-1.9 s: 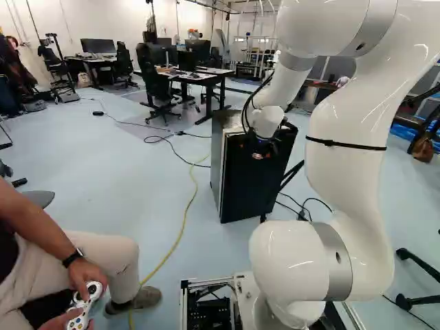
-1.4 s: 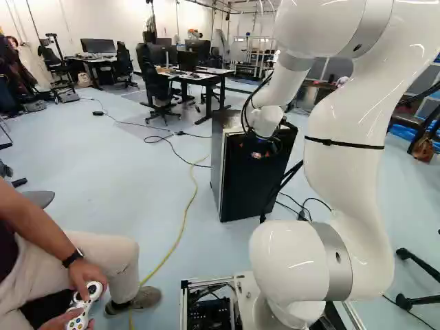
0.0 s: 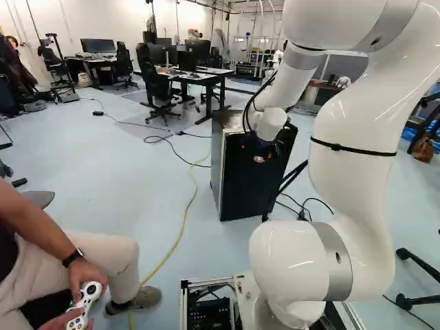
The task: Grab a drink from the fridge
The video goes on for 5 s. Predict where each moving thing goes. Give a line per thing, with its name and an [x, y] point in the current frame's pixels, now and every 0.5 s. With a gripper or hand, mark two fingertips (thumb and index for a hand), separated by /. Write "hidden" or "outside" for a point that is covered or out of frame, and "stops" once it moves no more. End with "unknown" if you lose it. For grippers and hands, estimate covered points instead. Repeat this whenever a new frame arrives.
hand on the left: [83, 310]/[92, 321] [83, 310]/[92, 321] [83, 310]/[92, 321] [82, 311]/[92, 322] [82, 312]/[91, 322] [81, 312]/[91, 322] [81, 312]/[91, 322] [80, 312]/[91, 322] [78, 315]/[91, 322] [76, 321]/[91, 322] [76, 321]/[91, 322]
hand on the right: [77, 301]/[104, 290] [79, 301]/[104, 289] [81, 300]/[104, 288] [84, 301]/[104, 288] [86, 301]/[104, 288] [88, 298]/[104, 288] [90, 293]/[104, 289] [91, 289]/[104, 290] [88, 292]/[104, 290] [81, 299]/[104, 289] [80, 300]/[104, 289]
robot's right gripper: [244, 147]/[268, 156] [247, 140]/[272, 147] [244, 131]/[269, 136] [239, 125]/[263, 127] [237, 122]/[261, 124] [237, 117]/[260, 119] [240, 113]/[262, 115] [243, 114]/[264, 117] [243, 116]/[265, 115] [241, 115]/[263, 114] [244, 114]/[259, 114]

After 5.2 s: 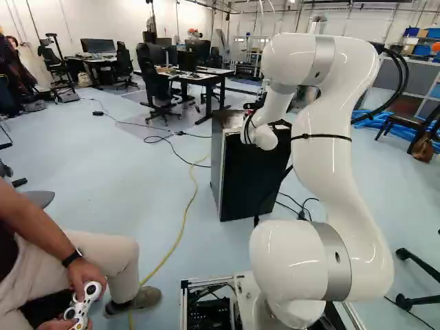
red drink can: [250, 117] [251, 113] [251, 109] [250, 109] [249, 110] [247, 113] [246, 119] [244, 128] [244, 139] [245, 148] [245, 150]
hand on the left: [76, 321]/[91, 322] [78, 323]/[92, 322] [80, 326]/[93, 321] [82, 325]/[90, 323] [78, 325]/[86, 324] [60, 318]/[68, 320] [32, 316]/[43, 318] [16, 316]/[30, 317] stops
hand on the right: [80, 300]/[104, 289] [80, 300]/[104, 289] [80, 300]/[104, 289] [89, 302]/[103, 289] [88, 302]/[100, 290] [69, 297]/[80, 290] [45, 295]/[57, 288] [31, 295]/[45, 286] stops
robot's right gripper: [247, 114]/[255, 114] [247, 110]/[256, 110] [248, 105]/[257, 104] [248, 104]/[256, 104] [246, 105]/[255, 105] [243, 108]/[252, 108] [240, 115]/[249, 115] [237, 127]/[248, 127] [236, 138]/[247, 138] [236, 145]/[247, 145] [236, 147]/[247, 146]

